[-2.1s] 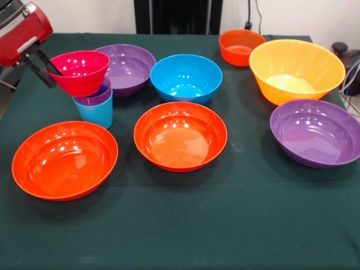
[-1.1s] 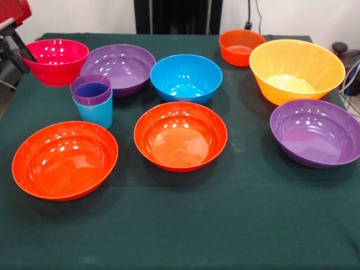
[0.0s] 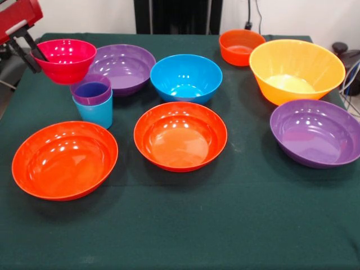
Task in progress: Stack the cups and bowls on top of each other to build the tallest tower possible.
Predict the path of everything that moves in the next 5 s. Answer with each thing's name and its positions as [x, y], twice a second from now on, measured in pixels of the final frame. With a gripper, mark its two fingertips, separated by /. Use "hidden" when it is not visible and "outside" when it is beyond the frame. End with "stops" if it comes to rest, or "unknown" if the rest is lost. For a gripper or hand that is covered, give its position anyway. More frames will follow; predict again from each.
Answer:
pink bowl: [64, 61] [70, 62] [73, 62] [78, 60] [83, 57] [86, 56] [89, 57] [91, 57] [92, 58] [99, 59] [102, 60]
purple cup: [92, 97] [92, 97] [92, 97] [92, 96] [92, 94] [92, 90] [93, 85] [93, 85] [94, 85] [99, 87] [102, 88]
light blue cup: [94, 109] [94, 109] [94, 109] [94, 108] [94, 106] [94, 103] [94, 100] [94, 100] [95, 100] [99, 101] [101, 102]
gripper: [45, 66]/[45, 66] [52, 66]/[52, 66] [54, 67]/[54, 67] [61, 66]/[61, 66] [66, 65]/[66, 65] [67, 65]/[67, 65] [73, 67]/[73, 67] [75, 67]/[75, 67] [75, 67]/[75, 67] [84, 70]/[84, 70] [86, 71]/[86, 71]

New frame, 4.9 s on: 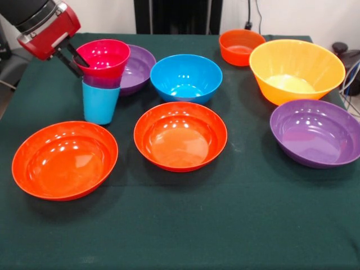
pink bowl: [102, 60] [105, 62] [106, 65] [98, 73] [90, 76] [88, 76] [85, 76] [86, 75] [89, 72] [90, 71] [85, 75]
purple cup: [101, 88] [103, 89] [104, 92] [98, 96] [94, 98] [93, 98] [91, 98] [92, 97] [94, 95] [94, 95] [92, 99]
light blue cup: [101, 102] [102, 103] [102, 105] [98, 107] [95, 109] [94, 109] [93, 109] [93, 108] [95, 107] [95, 107] [94, 109]
gripper: [86, 70]/[86, 70] [88, 72]/[88, 72] [90, 75]/[90, 75] [81, 81]/[81, 81] [73, 85]/[73, 85] [71, 85]/[71, 85] [65, 84]/[65, 84] [67, 82]/[67, 82] [71, 79]/[71, 79] [72, 78]/[72, 78] [80, 71]/[63, 84]

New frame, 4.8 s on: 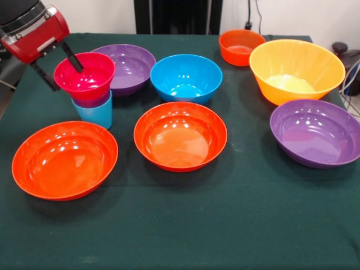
gripper: [80, 71]/[63, 84] [80, 71]/[62, 84] [77, 67]/[59, 80] [65, 54]/[47, 67] [51, 27]/[29, 40] outside/[20, 10] outside outside outside/[67, 6] [108, 12]/[86, 17] [119, 15]/[99, 18]

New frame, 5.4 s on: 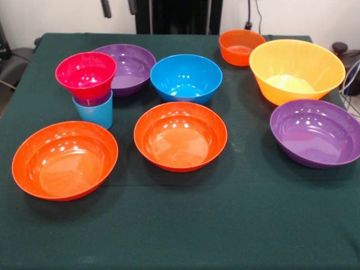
gripper: [132, 13]/[113, 16] [150, 11]/[132, 13] [173, 7]/[156, 9] [189, 14]/[172, 16] [203, 27]/[185, 28] [211, 44]/[191, 44] [215, 48]/[195, 48] [215, 46]/[196, 46] [213, 41]/[193, 41] [214, 40]/[196, 39] [229, 36]/[212, 36]

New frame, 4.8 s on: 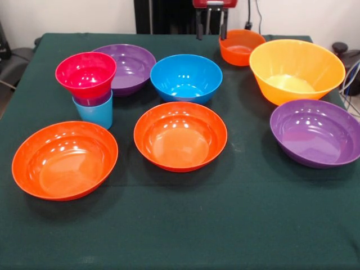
gripper: [223, 38]/[206, 38] [230, 29]/[213, 29] [224, 23]/[207, 23] [221, 25]/[205, 25] [224, 26]/[207, 27] [227, 26]/[211, 26] [230, 26]/[214, 27] [229, 30]/[212, 30] [222, 39]/[205, 39] [222, 43]/[205, 43] [225, 46]/[207, 45]

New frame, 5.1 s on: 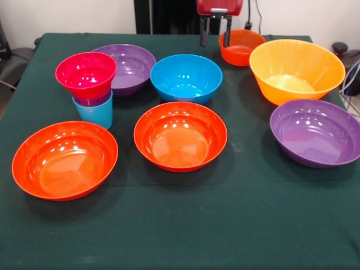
gripper: [225, 46]/[208, 45] [227, 47]/[210, 46] [227, 49]/[210, 48] [229, 51]/[213, 50] [230, 50]/[213, 50] [227, 47]/[210, 46] [221, 46]/[204, 45] [217, 44]/[201, 43] [220, 39]/[204, 39] [228, 33]/[212, 33] [231, 34]/[215, 34]

